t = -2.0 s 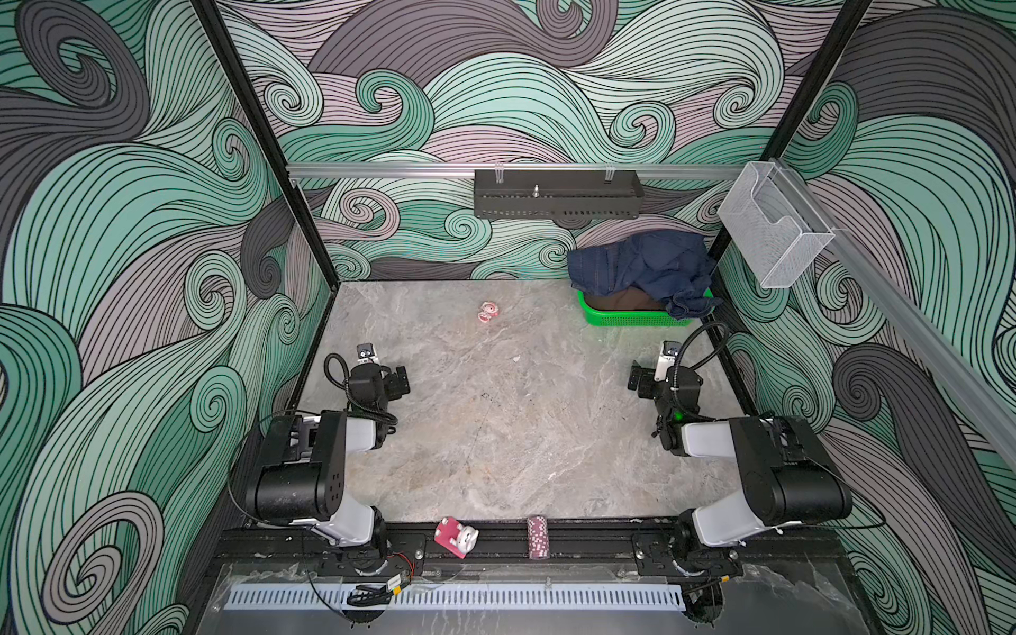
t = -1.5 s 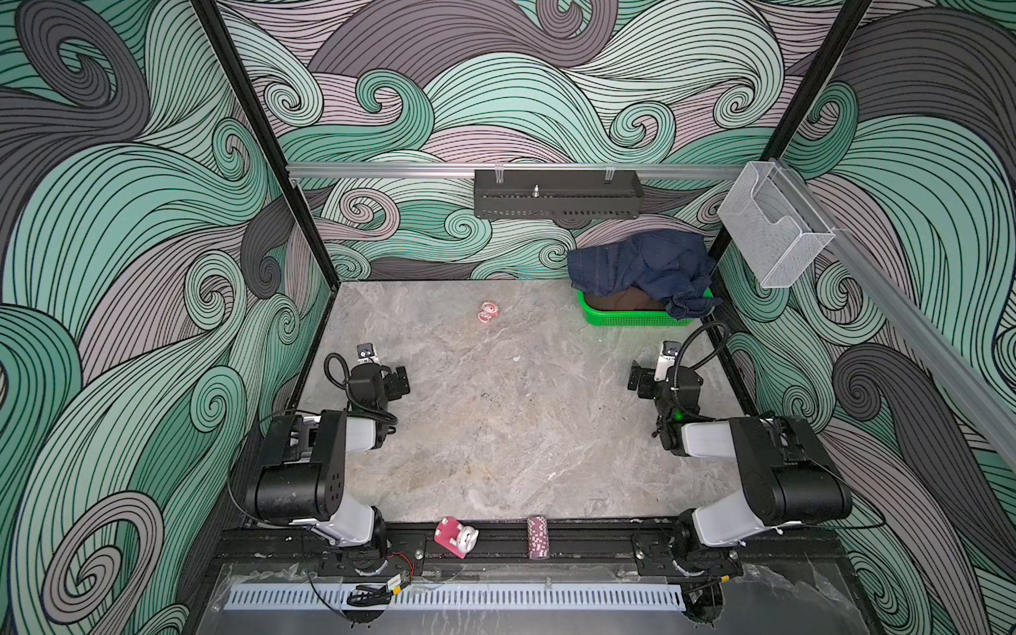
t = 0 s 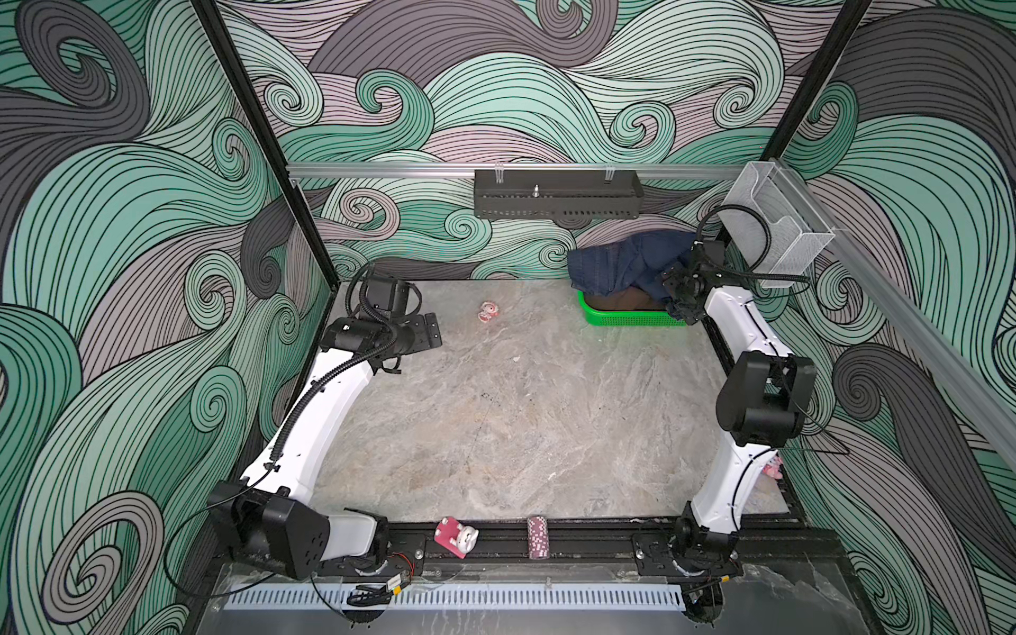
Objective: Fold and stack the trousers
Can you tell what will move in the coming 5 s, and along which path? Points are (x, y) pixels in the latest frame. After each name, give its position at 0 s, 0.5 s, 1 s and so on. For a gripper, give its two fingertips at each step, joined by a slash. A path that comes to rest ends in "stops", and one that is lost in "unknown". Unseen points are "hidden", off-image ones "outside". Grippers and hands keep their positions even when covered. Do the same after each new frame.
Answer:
right gripper: (664, 276)/(671, 305) (664, 254)/(670, 279) (656, 254)/(660, 276) (648, 254)/(649, 273) (664, 232)/(666, 245) (690, 212)/(693, 224) (681, 256)/(685, 274) (668, 268)/(676, 294) (658, 264)/(665, 287) (654, 256)/(657, 271) (672, 217)/(676, 229)

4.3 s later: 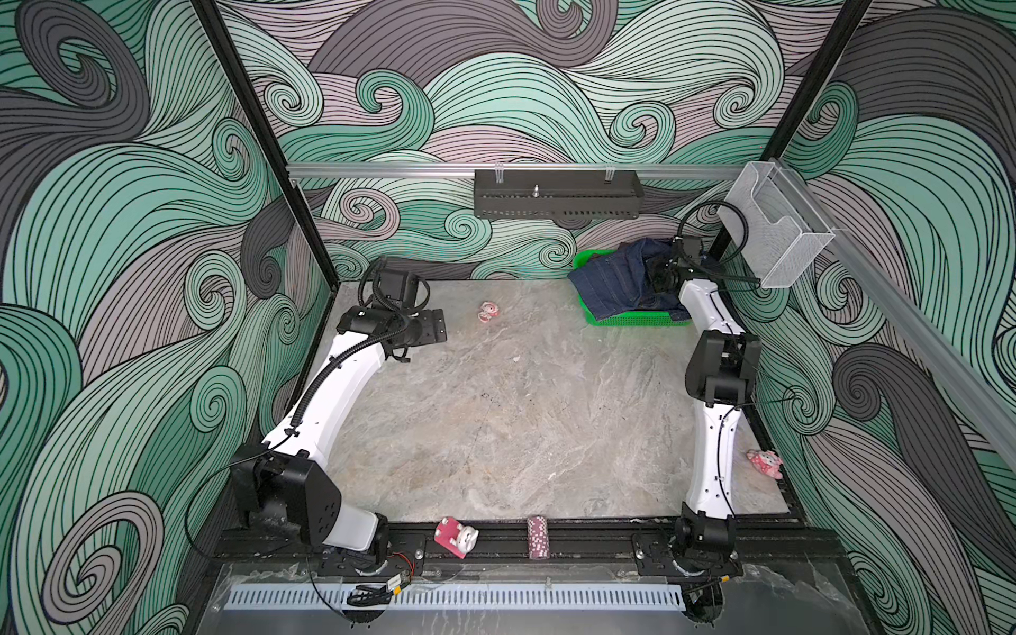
dark blue jeans: (633, 279) (638, 271) (656, 243) (624, 234) (567, 295) (554, 383) (556, 385) (559, 385) (563, 384) stops
left gripper: (443, 311)/(446, 340) (441, 303)/(444, 332) (438, 300)/(443, 328) (420, 302)/(433, 330) (397, 319)/(413, 346) (398, 344)/(415, 370) (402, 379)/(419, 404) (406, 397)/(423, 422) (410, 393)/(430, 416) (414, 390)/(437, 409) (416, 383)/(440, 402)
right gripper: (651, 265)/(654, 283) (659, 241)/(662, 254) (684, 188)/(688, 199) (665, 180)/(669, 193) (615, 245)/(616, 258) (573, 352)/(575, 365) (581, 388)/(587, 410) (576, 423)/(589, 448) (559, 438)/(569, 460) (543, 453)/(550, 471) (534, 442)/(541, 460)

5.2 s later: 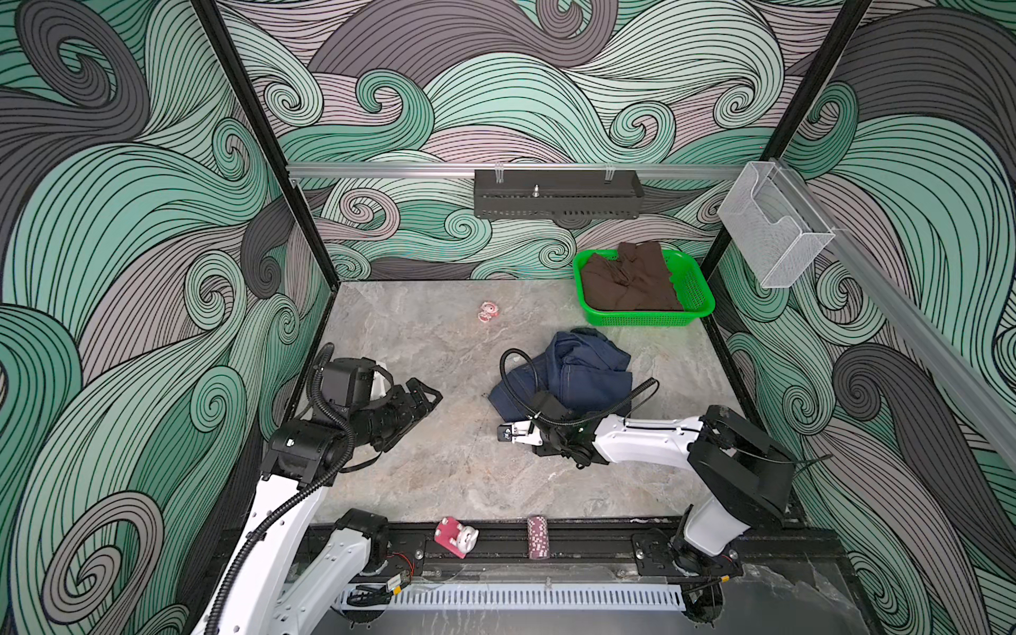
dark blue jeans: (568, 378) (570, 362) (573, 338) (592, 337) (601, 342) (609, 346) (611, 351) (588, 360) (565, 369) (565, 364) (578, 347)
left gripper: (417, 379)/(441, 398) (415, 364)/(440, 382) (442, 357)/(468, 377) (497, 368)/(519, 392) (513, 374)/(526, 394) (529, 381)/(534, 396) (533, 381)/(532, 394) (489, 358)/(493, 377) (446, 335)/(454, 361) (478, 358)/(484, 381) (552, 405)/(553, 422)
right gripper: (532, 435)/(538, 454) (536, 363)/(538, 376) (621, 234)/(620, 246) (650, 231)/(650, 242) (662, 237)/(663, 248) (674, 243)/(676, 254) (685, 250)/(686, 261) (688, 260)/(689, 271) (691, 270)/(693, 282) (683, 250)/(685, 262) (669, 207)/(670, 220)

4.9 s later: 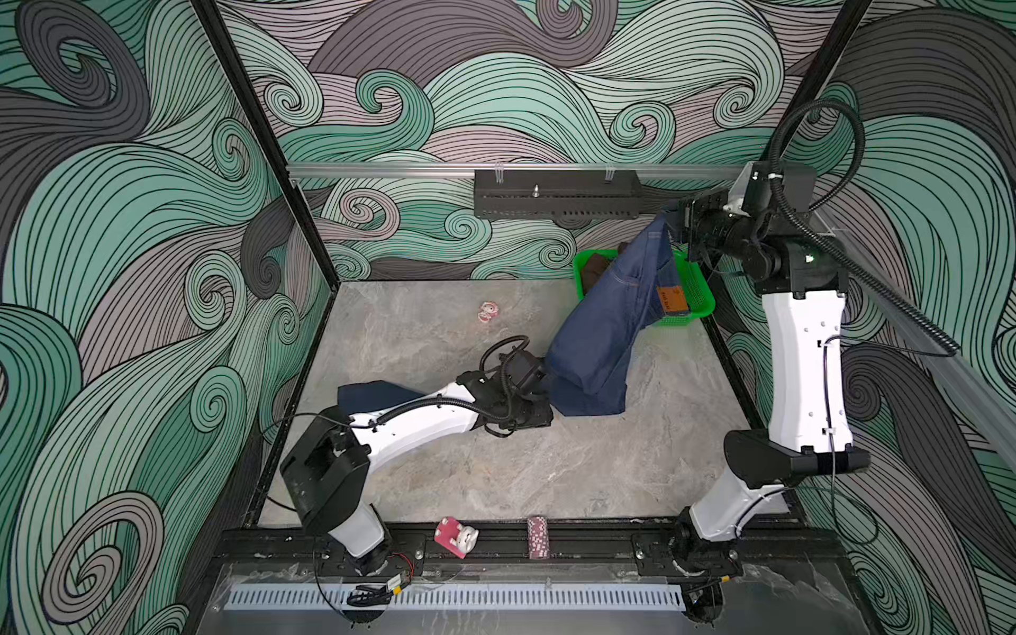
dark blue jeans: (578, 351) (580, 334) (577, 341) (575, 345) (571, 346) (527, 346) (521, 370) (530, 356) (513, 396) (519, 410) (522, 427)
left gripper: (549, 405)/(551, 421) (568, 404)/(567, 421) (576, 394)/(571, 408) (569, 386)/(562, 399) (546, 378)/(540, 389) (395, 340)/(397, 351) (387, 345)/(384, 355) (333, 341)/(329, 352) (332, 414)/(327, 425) (335, 433)/(325, 449) (348, 410)/(324, 440)
right gripper: (670, 214)/(671, 227) (658, 186)/(659, 199) (656, 215)/(658, 227) (670, 227)/(672, 240) (684, 235)/(686, 248) (679, 284)/(681, 295) (699, 298)/(701, 309) (700, 302)/(703, 313) (686, 395)/(689, 405) (691, 420)/(697, 438) (694, 419)/(708, 460)

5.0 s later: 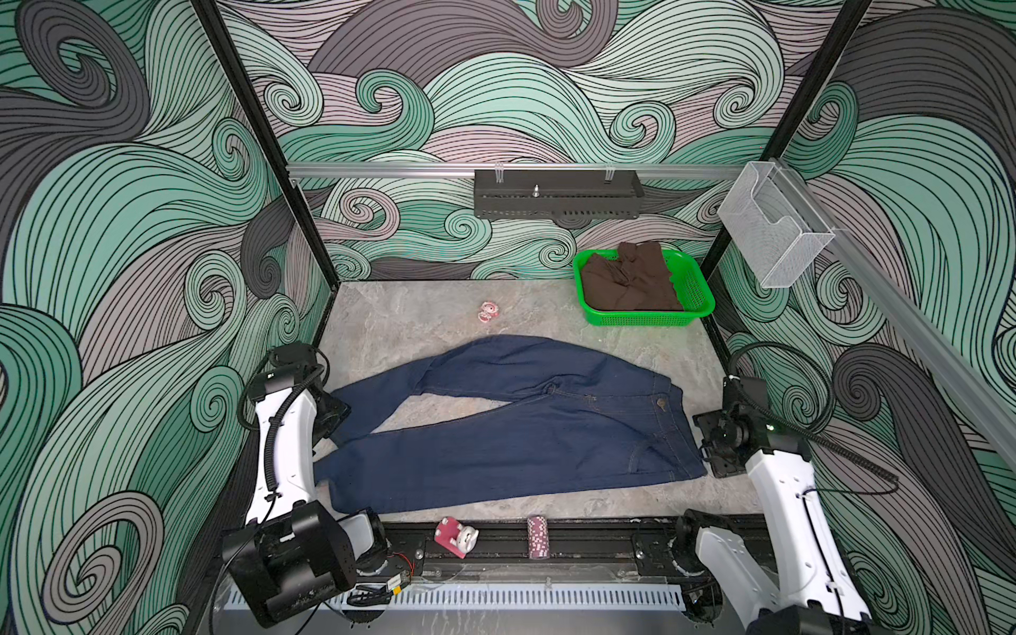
left gripper: (348, 410)/(324, 440) (346, 414)/(325, 444) (347, 430)/(329, 459) (351, 427)/(332, 456) (354, 423)/(336, 451) (349, 395)/(330, 427) (378, 408)/(356, 437) (372, 410)/(357, 434) (355, 404)/(344, 421) (348, 380)/(339, 395) (350, 328)/(342, 351)
right gripper: (694, 419)/(708, 460) (641, 408)/(663, 446) (615, 418)/(638, 452) (630, 407)/(649, 442) (635, 403)/(655, 440) (625, 395)/(648, 433) (624, 382)/(646, 422) (624, 379)/(646, 420) stops

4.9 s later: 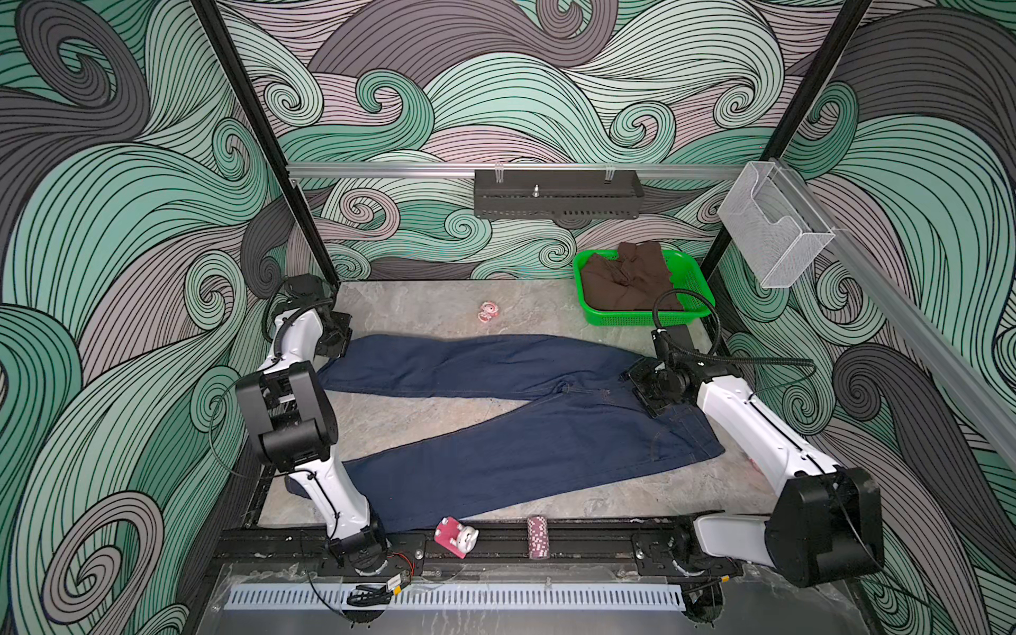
dark blue jeans: (522, 422) (522, 421) (523, 421) (530, 421) (537, 421) (537, 421) (537, 421) (537, 421) (537, 421) (540, 419) (548, 411)
left gripper: (349, 333)/(341, 354) (354, 305)/(343, 338) (360, 341)/(341, 377) (348, 371)/(330, 418) (351, 388)/(329, 439) (362, 432)/(341, 476) (368, 433)/(352, 473) (377, 411)/(356, 456) (373, 448)/(356, 480) (377, 464)/(369, 478) (383, 425)/(375, 438)
right gripper: (625, 373)/(649, 414) (637, 369)/(661, 410) (632, 347)/(653, 382) (642, 358)/(659, 389) (643, 344)/(665, 384) (606, 375)/(631, 414) (614, 391)/(637, 431) (614, 394)/(639, 436) (613, 401)/(640, 442) stops

